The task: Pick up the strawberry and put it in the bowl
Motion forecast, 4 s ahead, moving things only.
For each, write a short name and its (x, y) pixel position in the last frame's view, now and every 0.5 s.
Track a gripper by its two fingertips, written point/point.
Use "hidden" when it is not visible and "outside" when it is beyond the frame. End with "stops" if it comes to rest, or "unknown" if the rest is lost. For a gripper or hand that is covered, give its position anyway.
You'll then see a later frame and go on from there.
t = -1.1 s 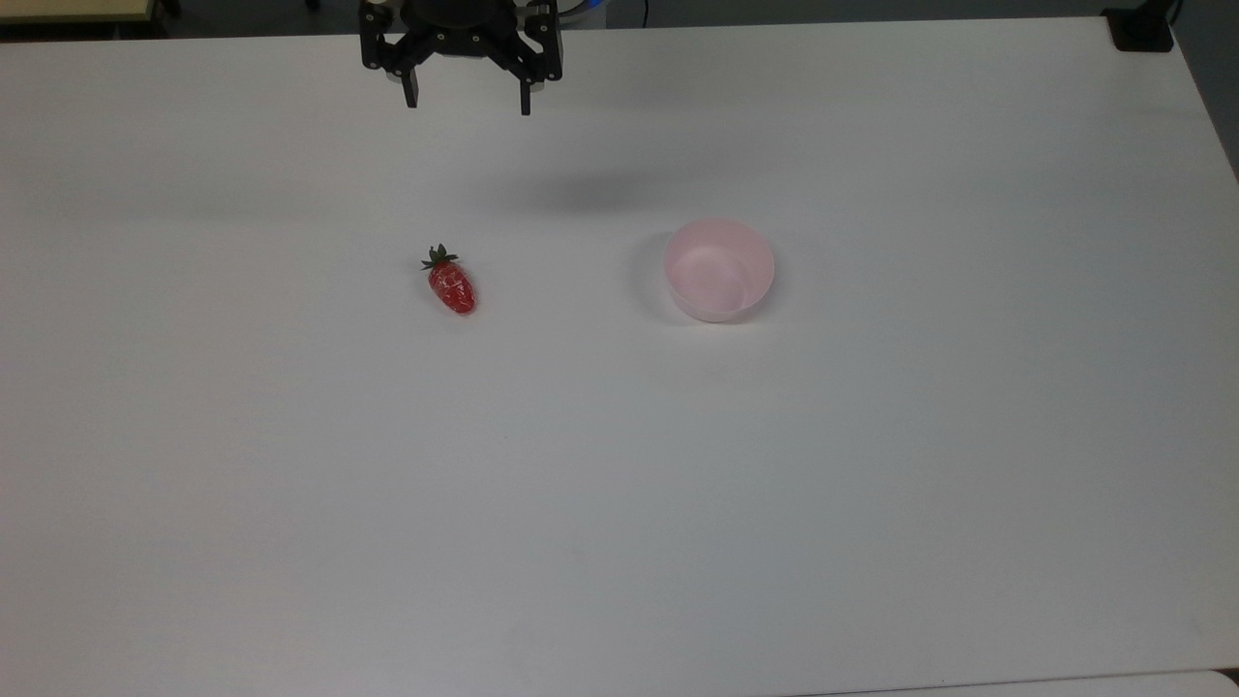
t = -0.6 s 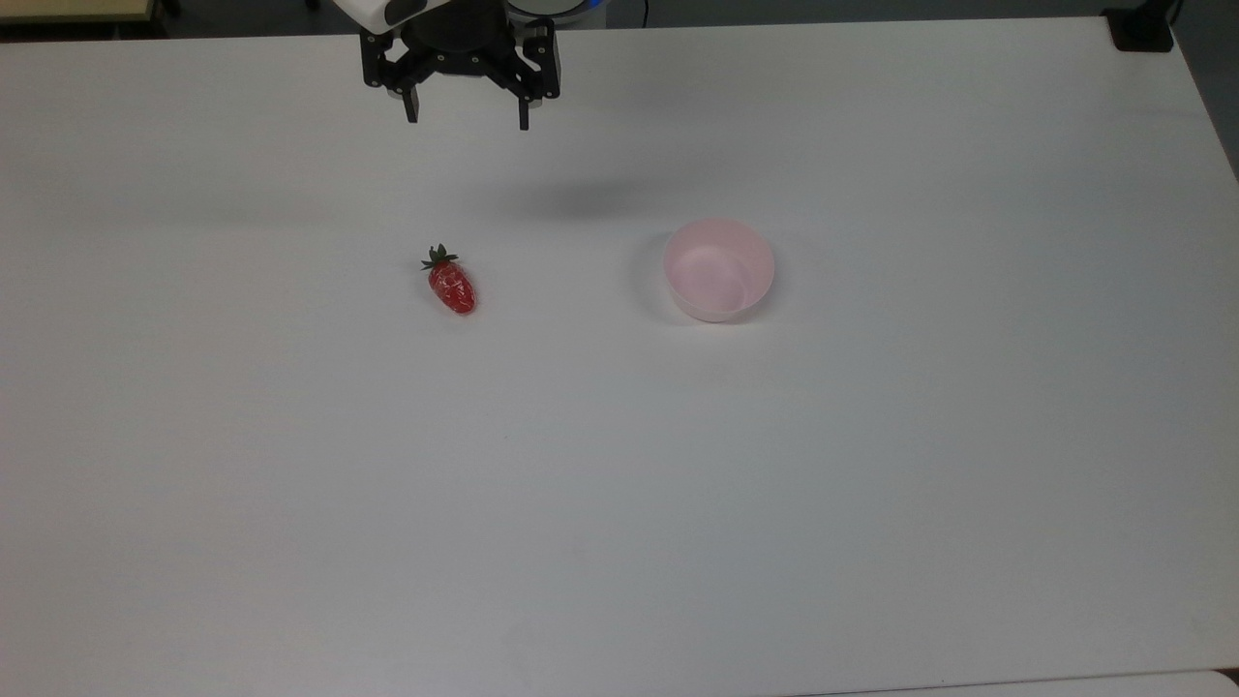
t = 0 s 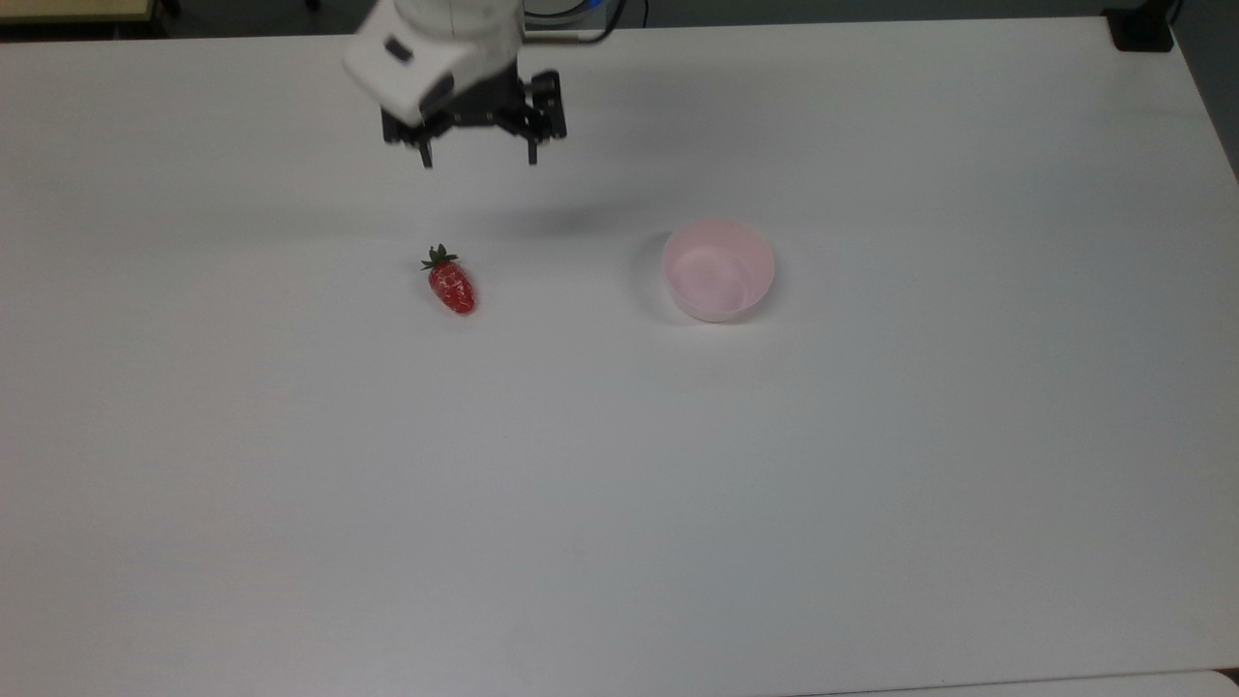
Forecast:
red strawberry: (449, 283) (449, 283) (453, 283) (451, 286) (515, 241) (652, 242) (711, 281) (729, 275) (707, 277)
gripper: (436, 163)/(532, 162) (424, 266)/(510, 264) (416, 294)/(485, 286) (435, 294)/(471, 288) (480, 259)/(520, 252) (686, 228)/(723, 220) (688, 267)/(751, 260) (660, 245)/(750, 246) (440, 120)/(543, 131)

